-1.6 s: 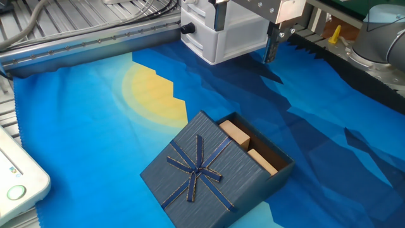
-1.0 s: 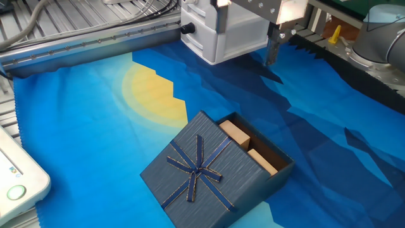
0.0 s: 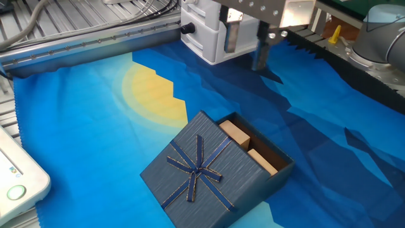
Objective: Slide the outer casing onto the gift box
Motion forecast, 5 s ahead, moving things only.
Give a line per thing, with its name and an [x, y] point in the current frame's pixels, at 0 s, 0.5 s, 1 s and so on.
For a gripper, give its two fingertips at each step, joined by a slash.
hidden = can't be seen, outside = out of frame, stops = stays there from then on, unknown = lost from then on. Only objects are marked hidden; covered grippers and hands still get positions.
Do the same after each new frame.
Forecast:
robot gripper: [229, 51]/[258, 69] [236, 52]/[254, 63] [243, 52]/[251, 56] [246, 52]/[253, 55] [249, 54]/[256, 57] [242, 63]/[249, 67] [240, 64]/[247, 67] [238, 66]/[245, 69] [235, 67]/[242, 70] [249, 60]/[256, 62] [249, 61]/[256, 64]

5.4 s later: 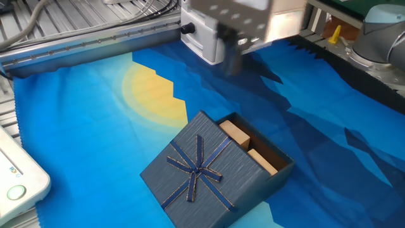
robot gripper: [228, 72]/[235, 75] [212, 103]/[219, 107] [192, 142]/[199, 146] [190, 137]/[197, 140] [183, 137]/[190, 141] [158, 144]/[165, 148] [121, 170]/[127, 174] [110, 185]/[115, 190] [121, 193]/[126, 198] [134, 198]/[139, 203] [158, 189]/[164, 194]

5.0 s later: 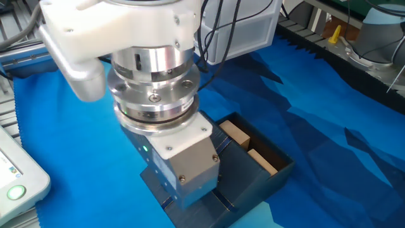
robot gripper: [158, 189]/[164, 194] [153, 198]/[158, 203] [141, 209]/[146, 214] [128, 220]/[133, 226] [129, 219]/[134, 225] [133, 215]/[138, 220] [136, 214]/[141, 220] [139, 214]/[144, 220] [143, 214]/[148, 219] [147, 212]/[152, 218] [150, 212]/[155, 217]

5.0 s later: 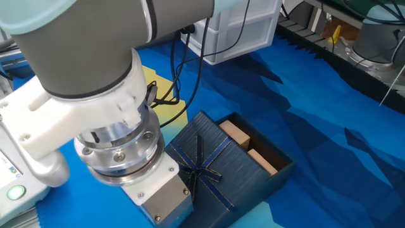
dark blue gift box lid with ribbon bow: [202, 178] [205, 176] [208, 174] [211, 172] [213, 171] [215, 170] [217, 169] [221, 168] [224, 166] [226, 164] [227, 163]
robot gripper: [150, 212]/[155, 217] [153, 208]/[158, 214] [155, 205]/[160, 210] [157, 202]/[162, 208] [158, 200]/[163, 205] [160, 198]/[165, 203] [162, 198]/[167, 203] [165, 197]/[170, 202] [168, 192]/[173, 197] [170, 189]/[175, 194] [171, 187]/[177, 192]

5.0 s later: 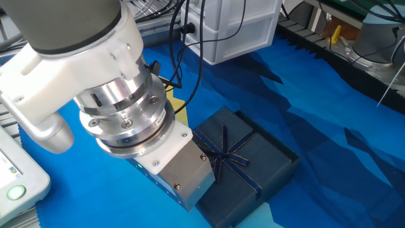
dark blue gift box lid with ribbon bow: [227, 163] [229, 161] [232, 160] [234, 158] [236, 156] stops
robot gripper: [171, 187]/[177, 192] [174, 186]/[179, 191] [176, 184]/[181, 189] [178, 182]/[183, 187] [180, 179]/[186, 184] [181, 186]/[187, 191] [183, 195]/[188, 200] [188, 203]/[193, 208] [196, 204]/[201, 209] [200, 200]/[206, 205] [203, 198]/[208, 203]

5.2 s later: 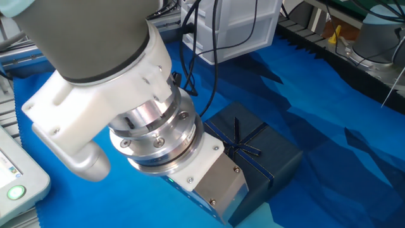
robot gripper: [203, 197]/[209, 202] [205, 194]/[210, 200] [206, 191]/[212, 196] [208, 186]/[214, 191] [209, 181]/[215, 186] [210, 179]/[215, 184] [210, 178]/[216, 183] [196, 178]/[201, 183] [187, 165]/[193, 170] [183, 146]/[189, 151] [175, 123]/[182, 127]

